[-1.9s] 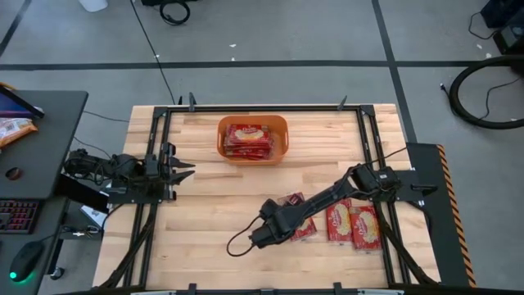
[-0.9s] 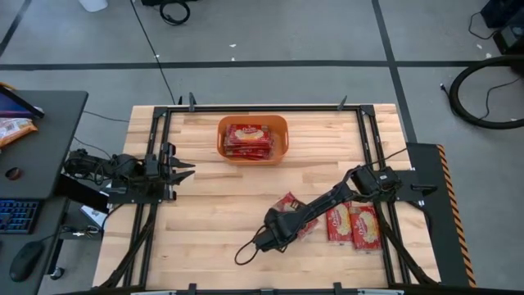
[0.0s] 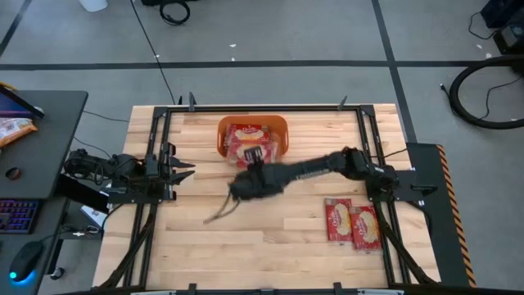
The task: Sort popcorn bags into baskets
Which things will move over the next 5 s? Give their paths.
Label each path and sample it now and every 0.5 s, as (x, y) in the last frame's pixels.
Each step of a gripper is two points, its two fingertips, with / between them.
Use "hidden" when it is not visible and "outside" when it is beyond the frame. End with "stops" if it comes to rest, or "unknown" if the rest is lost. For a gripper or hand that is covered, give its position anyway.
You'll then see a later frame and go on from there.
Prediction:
red popcorn bag: (253, 152) (249, 135) stops
red popcorn bag: (339, 220) (339, 220) (339, 220) (339, 220) (339, 220) (339, 220) (335, 219) (305, 199) (266, 157) (253, 122) (252, 131)
robot's right gripper: (254, 164)/(254, 164) (252, 143)/(251, 141) (260, 170)/(261, 159) (291, 217)/(297, 208) (322, 229)/(329, 222) (326, 224)/(335, 220) (333, 223)/(335, 222) (295, 213)/(296, 213) (263, 159)/(263, 157) (254, 124)/(254, 123) (257, 132)/(257, 126)

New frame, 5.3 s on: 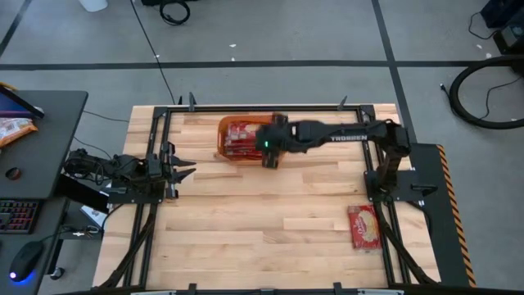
red popcorn bag: (365, 228) (365, 228) (365, 228) (365, 228) (360, 226) (345, 221) (315, 186) (283, 143) (259, 128) stops
robot's right gripper: (262, 145)/(265, 135) (299, 203)/(307, 196) (339, 234)/(348, 229) (349, 236)/(358, 232) (351, 230)/(359, 227) (346, 230)/(347, 230) (308, 197)/(308, 197) (279, 145)/(279, 145) (260, 136)/(261, 134) (270, 142)/(273, 133) (296, 156)/(301, 148)

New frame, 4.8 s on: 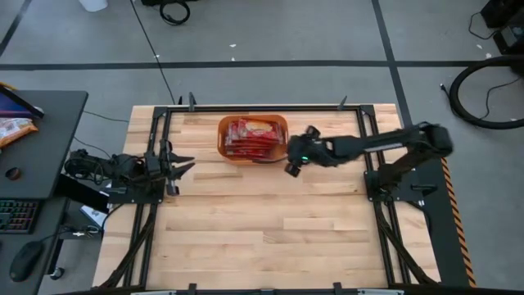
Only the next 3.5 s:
robot's right gripper: (285, 151)/(290, 143) (308, 155)/(313, 148) (319, 153)/(323, 146) (338, 132)/(344, 128) stops

